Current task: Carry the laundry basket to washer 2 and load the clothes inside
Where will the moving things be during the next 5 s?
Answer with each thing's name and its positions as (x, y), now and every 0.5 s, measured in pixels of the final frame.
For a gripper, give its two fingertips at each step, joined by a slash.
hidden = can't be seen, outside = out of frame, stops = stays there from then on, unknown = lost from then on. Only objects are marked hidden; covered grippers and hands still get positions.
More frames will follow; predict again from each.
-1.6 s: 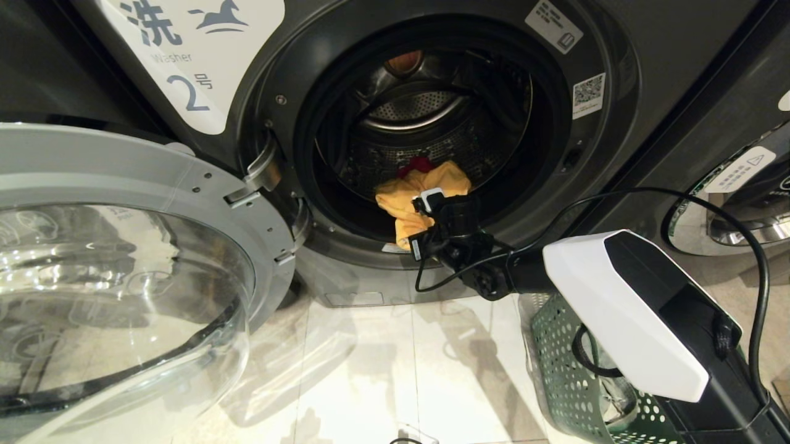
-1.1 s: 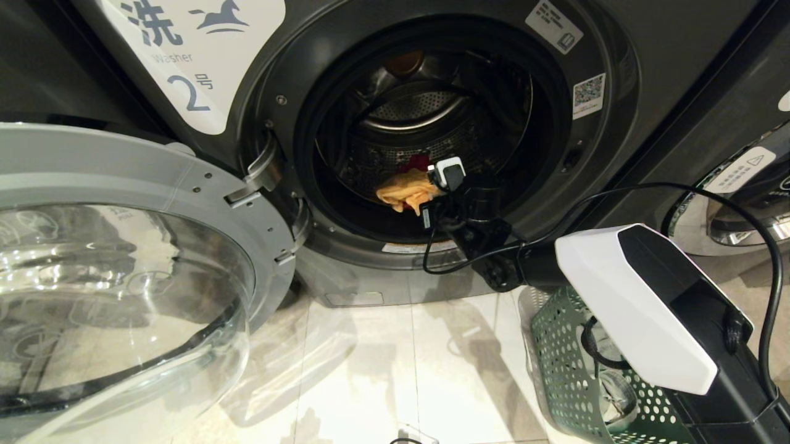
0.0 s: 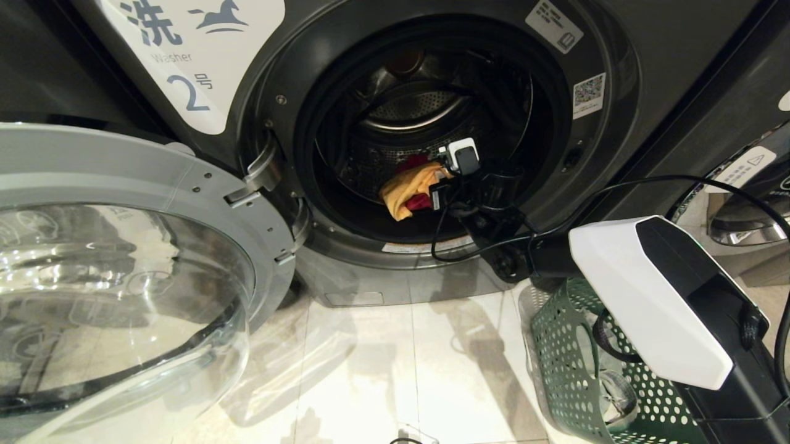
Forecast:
robot's right gripper: (438, 168)/(448, 166) (423, 174)/(456, 165) (410, 172)/(453, 161) (394, 183)/(446, 169) (417, 238)/(480, 208) (550, 384)/(599, 309) (626, 407)/(680, 329) outside/(720, 396) (641, 431)/(711, 388) (687, 380)/(780, 384) (680, 382)/(764, 402)

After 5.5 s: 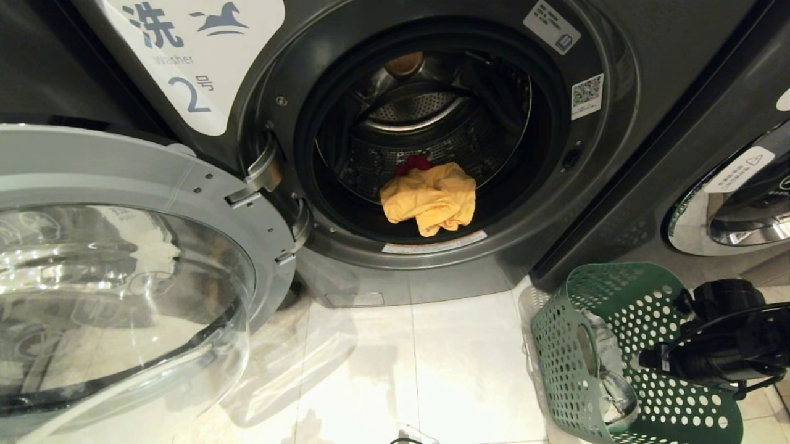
robot's right gripper: (635, 364)/(697, 381) (622, 366)/(674, 381) (599, 354)/(640, 367) (594, 342)/(632, 353) (589, 351)/(628, 362) (581, 345)/(614, 356) (593, 349)/(598, 351) (601, 352)/(603, 352) (609, 334)/(611, 334) (600, 321)/(620, 328) (592, 319)/(622, 330)

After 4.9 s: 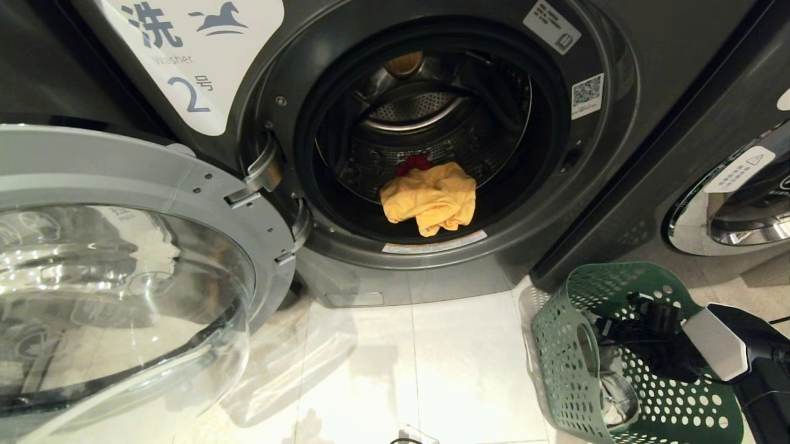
robot's right gripper: (594, 317)/(622, 328) (586, 340)/(620, 353) (588, 375)/(628, 387) (592, 376)/(633, 389) (602, 372)/(621, 378) (611, 375)/(613, 376) (620, 364)/(622, 365) (627, 342)/(629, 342) (607, 329)/(626, 335) (587, 334)/(617, 344) (577, 337)/(610, 349)

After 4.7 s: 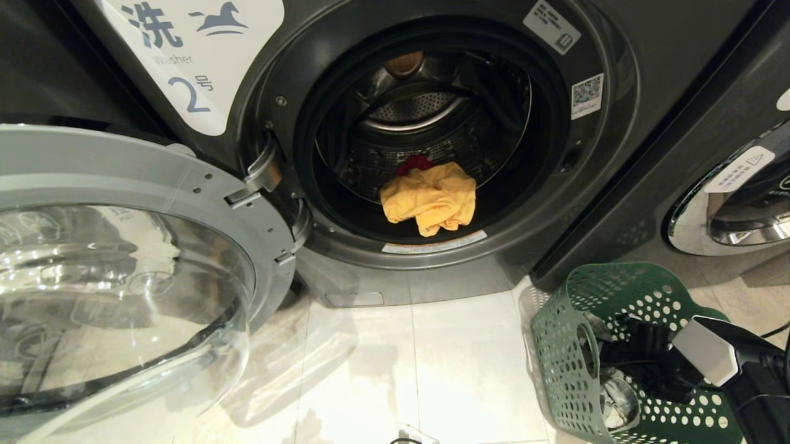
gray denim shorts: (610, 375) (610, 375) (610, 375) (610, 375) (610, 375) (610, 375) (611, 372) (617, 357) (615, 324) (594, 283) (573, 243)
robot's right gripper: (582, 338)/(613, 349) (577, 337)/(612, 349) (577, 339)/(613, 352) (582, 339)/(607, 348) (592, 344)/(594, 345) (591, 345)/(593, 345) (594, 343)/(596, 344) (623, 348)/(625, 349) (674, 292)/(677, 293) (697, 239)/(700, 238) (664, 185)/(667, 184)

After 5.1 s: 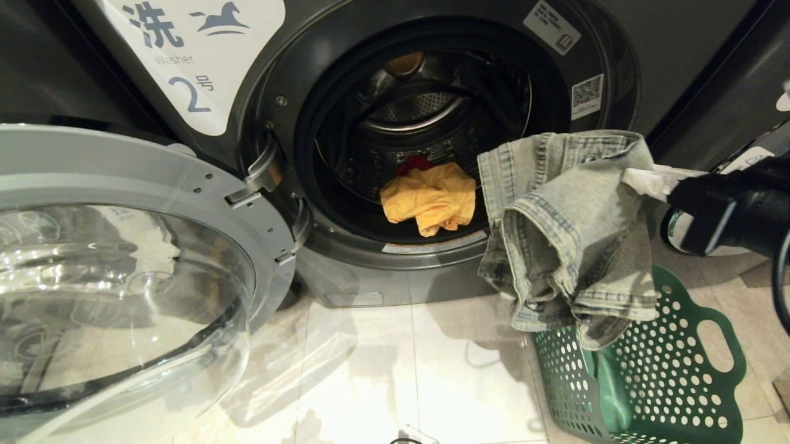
gray denim shorts: (568, 232) (501, 211) (479, 204) (460, 199) (448, 189) (454, 181) (454, 165) (447, 155) (442, 152) (442, 157) (439, 177)
robot's right gripper: (631, 170)/(634, 169) (516, 138)/(519, 137) (460, 132)/(462, 131) (440, 113)/(442, 112) (458, 108)/(460, 108) (467, 98)/(470, 98) (476, 73)/(478, 72) (458, 61)/(461, 61) (455, 51)/(458, 50) (451, 72)/(453, 71) (444, 84)/(469, 80)

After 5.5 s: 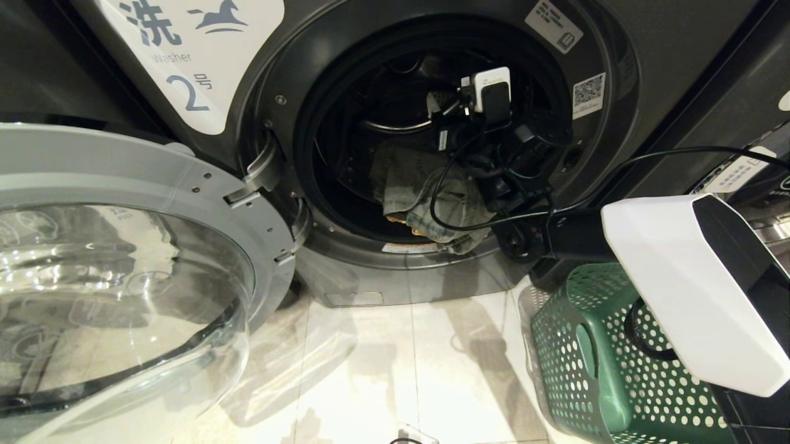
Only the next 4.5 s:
yellow garment: (427, 197) (427, 197) (427, 197) (427, 197) (427, 197) (427, 197) (423, 198) (493, 206) (511, 207) (512, 207)
gray denim shorts: (436, 196) (437, 197) (437, 197) (437, 197) (437, 197) (437, 197) (433, 198) (507, 206) (526, 207) (527, 207)
robot's right gripper: (431, 93)/(477, 84) (406, 139)/(459, 122) (399, 160)/(466, 135) (474, 135)/(562, 132) (480, 131)/(571, 124) (494, 135)/(588, 123) (547, 160)/(644, 141) (553, 159)/(651, 140) (550, 196)/(644, 173) (525, 275)/(600, 256)

